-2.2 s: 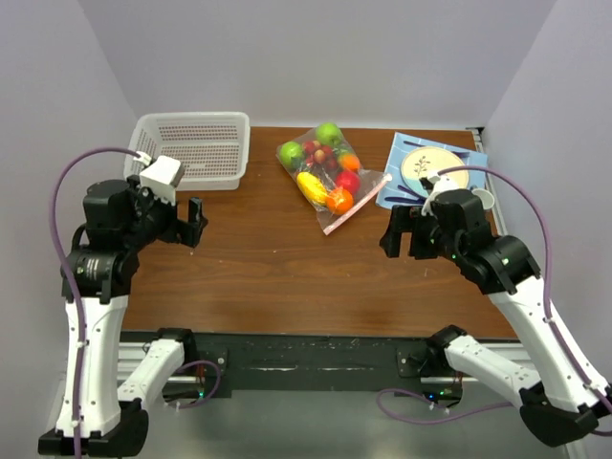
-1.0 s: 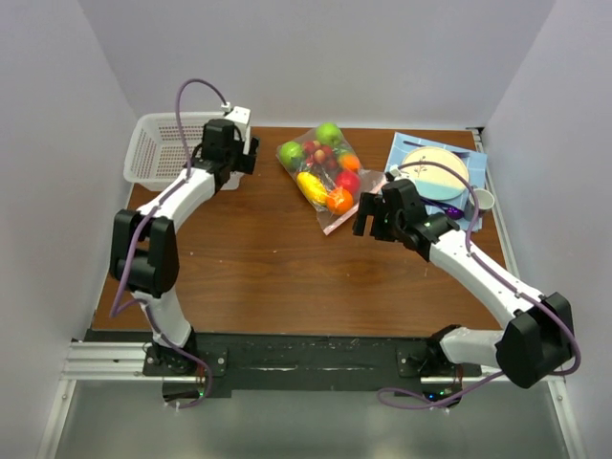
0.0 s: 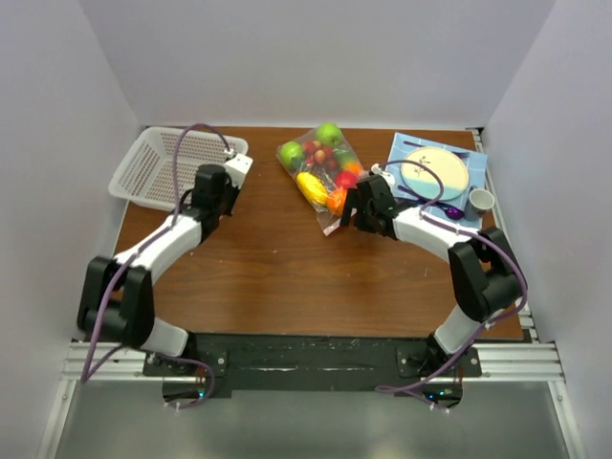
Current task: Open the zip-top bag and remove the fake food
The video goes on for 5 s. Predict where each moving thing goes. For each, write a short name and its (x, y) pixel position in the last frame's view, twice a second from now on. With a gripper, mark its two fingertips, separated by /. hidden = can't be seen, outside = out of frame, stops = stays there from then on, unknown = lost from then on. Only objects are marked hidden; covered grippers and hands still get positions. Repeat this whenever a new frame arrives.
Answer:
white perforated basket: (179, 169) (194, 188) (223, 203) (250, 222) (303, 247) stops
clear zip-top bag: (329, 176) (329, 176) (329, 173) (331, 166) (389, 168) (375, 149) (324, 159) (241, 200) (191, 237) (214, 218) (206, 248)
large fake orange: (339, 201) (339, 201) (339, 193) (339, 175) (373, 152) (368, 138) (319, 151) (237, 195) (192, 235) (205, 219) (202, 247)
fake red apple: (347, 183) (347, 182) (346, 177) (344, 166) (399, 159) (384, 143) (332, 151) (245, 192) (193, 229) (218, 213) (216, 243)
robot's left gripper: (225, 195)/(227, 196) (227, 228)/(228, 230) (229, 259)/(230, 262) (235, 277)/(236, 280) (268, 296)/(267, 299) (282, 288)/(280, 307) (239, 189)/(260, 228) (114, 193)/(166, 230) (151, 214)/(191, 244) (162, 206)/(201, 232) (179, 207)/(216, 231)
robot's right gripper: (345, 220)/(373, 226) (361, 196)/(381, 208) (356, 197)/(364, 204) (362, 171)/(362, 171) (386, 120)/(386, 120) (386, 107)/(386, 107) (352, 85)/(352, 85) (212, 161)/(212, 161) (186, 198)/(186, 198) (192, 187)/(192, 187) (188, 205)/(188, 205)

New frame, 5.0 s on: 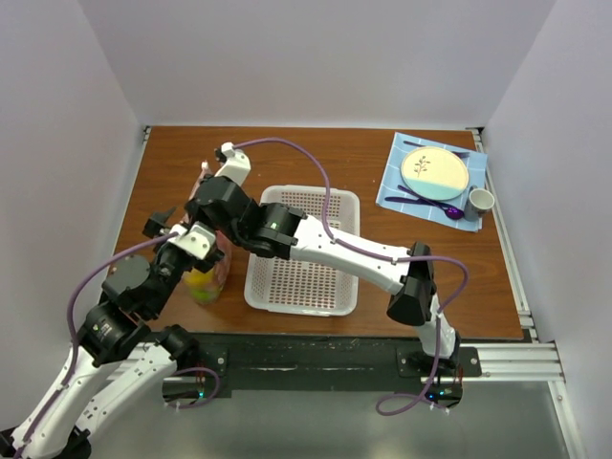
clear zip-top bag: (206, 251) (211, 247) (216, 244) (218, 246) (215, 250) (213, 259) (213, 258) (212, 262) (211, 271) (214, 269) (220, 268)
large fake orange: (202, 250) (207, 247) (212, 247) (213, 248) (209, 250) (204, 256) (200, 256) (197, 262) (196, 269) (198, 266) (204, 265)
fake red apple: (216, 246) (219, 242) (224, 240) (226, 241) (225, 245) (223, 251) (220, 252) (218, 263) (217, 273) (219, 269) (225, 268)
robot's left gripper: (177, 207)/(214, 230) (178, 211)/(188, 215) (164, 202)/(202, 222) (182, 210)/(220, 231) (196, 219)/(217, 230) (201, 229)/(201, 229) (194, 226)/(194, 226) (204, 244)/(204, 244) (198, 244)/(198, 244) (205, 242)/(205, 242) (208, 240)/(208, 240)
robot's right gripper: (188, 205)/(188, 205) (202, 213)/(202, 213) (200, 212)/(200, 212) (201, 212)/(201, 212) (198, 213)/(198, 213) (180, 209)/(212, 212) (245, 222)/(279, 201) (247, 247)/(268, 210) (245, 239)/(257, 212) (306, 246)/(306, 246) (364, 274)/(364, 274)

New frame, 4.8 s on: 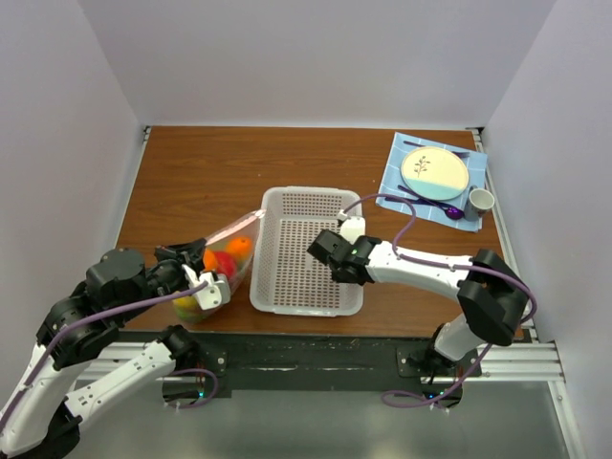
white perforated basket: (308, 251) (325, 254) (325, 254) (326, 254) (326, 254) (326, 254) (326, 254) (330, 253) stops
clear zip-top bag: (216, 268) (227, 269) (237, 282) (236, 285) (232, 291) (230, 296) (229, 298) (228, 301) (219, 310) (219, 304) (218, 294)
large fake orange: (201, 264) (210, 267) (220, 281) (217, 283) (218, 288) (217, 291) (218, 292) (221, 299) (209, 311) (206, 304) (202, 292)
fake red apple: (222, 267) (229, 269) (239, 284) (239, 288) (238, 294) (238, 300) (239, 301) (244, 302) (239, 307) (235, 301) (233, 292)
robot's left gripper: (207, 241)/(207, 241) (216, 245)/(216, 245) (231, 262)/(231, 262) (227, 264)/(227, 264) (229, 269)/(229, 269) (229, 273)/(229, 273) (229, 272)/(229, 272) (230, 243)/(230, 289) (270, 241)/(266, 289) (263, 237)/(265, 247) (263, 211)/(268, 260)
robot's right gripper: (346, 273)/(346, 273) (364, 264)/(365, 265) (285, 246)/(307, 223) (293, 267)/(307, 236) (289, 279)/(298, 247) (281, 277)/(286, 245) (275, 275)/(277, 257) (275, 269)/(275, 269) (250, 270)/(250, 270) (250, 264)/(250, 264) (244, 250)/(244, 250)

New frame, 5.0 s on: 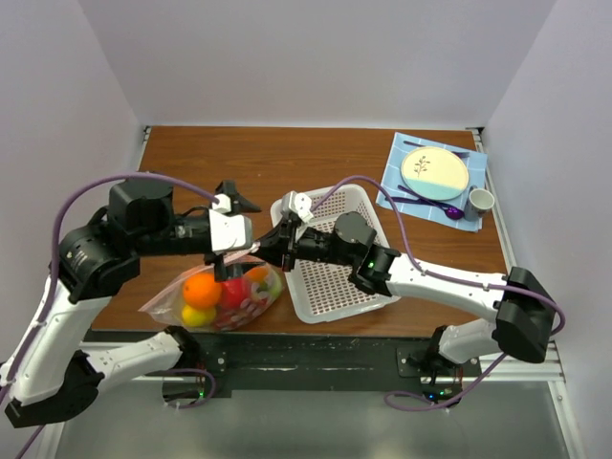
clear zip-top bag: (218, 294) (220, 287) (221, 284) (221, 284) (221, 284) (221, 283) (229, 271) (234, 256) (234, 262) (238, 274) (237, 276)
large fake orange: (202, 291) (205, 284) (206, 280) (207, 280) (207, 281) (207, 280) (210, 267) (214, 251) (216, 260) (225, 277) (227, 278)
fake red apple: (232, 292) (236, 285) (236, 281) (236, 281) (236, 282) (236, 281) (238, 270) (241, 259) (240, 269) (247, 286) (249, 288)
robot's left gripper: (262, 212)/(266, 261) (254, 227)/(259, 262) (257, 231)/(258, 237) (254, 229)/(256, 238) (257, 229)/(259, 236) (256, 230)/(256, 232) (227, 235)/(228, 237) (173, 244)/(174, 246) (156, 247)/(157, 249) (189, 263)/(190, 266) (191, 262)/(192, 264)
robot's right gripper: (244, 249)/(244, 249) (243, 242)/(243, 242) (246, 241)/(246, 241) (246, 242)/(246, 242) (246, 242)/(246, 242) (246, 241)/(246, 241) (256, 229)/(256, 229) (266, 219)/(266, 219) (262, 224)/(263, 223) (264, 244)/(277, 231) (241, 265)/(243, 263)

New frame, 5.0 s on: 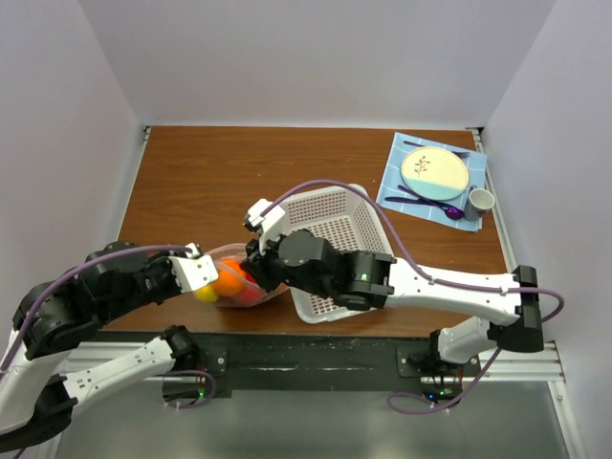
white perforated basket: (335, 252) (335, 252) (336, 252) (336, 252) (336, 252) (337, 252) (341, 252) (342, 251) (343, 251) stops
clear zip-top bag: (237, 276) (234, 274) (230, 273) (197, 267) (208, 256) (226, 253) (232, 253) stops
large fake orange: (227, 278) (225, 269) (221, 269) (181, 254) (228, 258) (254, 273) (266, 275) (268, 273) (270, 274) (272, 275) (271, 265)
fake red apple: (249, 288) (246, 289) hidden (194, 282) hidden (241, 261) stops
robot's left gripper: (191, 261)/(192, 264) (189, 262)/(190, 264) (192, 268)/(193, 271) (162, 266)/(163, 268) (162, 245)/(187, 285) (163, 234)/(190, 267) (198, 147)/(229, 177) (140, 119)/(178, 135) (179, 177)/(202, 193) (191, 202)/(210, 218) (192, 213)/(207, 229)
robot's right gripper: (241, 264)/(243, 262) (221, 288)/(252, 262) (215, 291)/(250, 269) (178, 271)/(211, 251) (234, 278)/(258, 264) (235, 299)/(263, 278) (247, 293)/(278, 277) (247, 293)/(278, 278) (251, 295)/(283, 280) (255, 292)/(286, 280) (258, 275)/(288, 264)

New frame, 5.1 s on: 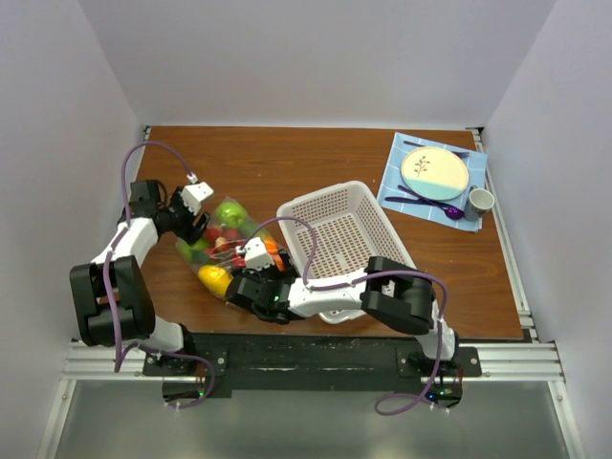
clear zip-top bag: (230, 253) (226, 257) (224, 261) (225, 264) (226, 267) (225, 268) (226, 266) (221, 265) (216, 265) (222, 269) (224, 272)
large fake orange: (271, 263) (269, 262) (277, 257) hidden hidden (325, 247) (321, 252) stops
fake red apple: (244, 261) (241, 265) (242, 270) (242, 273) (242, 275) (246, 277) (245, 276) (240, 274) (236, 273) (239, 277) hidden
robot's left gripper: (192, 215)/(207, 231) (193, 231)/(193, 231) (180, 235)/(180, 235) (172, 239)/(172, 239) (172, 248)/(172, 248) (171, 253)/(171, 253) (170, 253)/(170, 253) (170, 255)/(170, 255) (171, 260)/(171, 260) (172, 266)/(172, 266) (170, 270)/(170, 270)
robot's right gripper: (257, 274)/(287, 262) (260, 278)/(284, 268) (252, 278)/(279, 267) (310, 241)/(339, 242) (306, 245)/(341, 241) (275, 299)/(275, 299) (251, 305)/(271, 290) (228, 285)/(254, 267) (220, 283)/(245, 266) (238, 285)/(260, 271) (278, 260)/(305, 250)

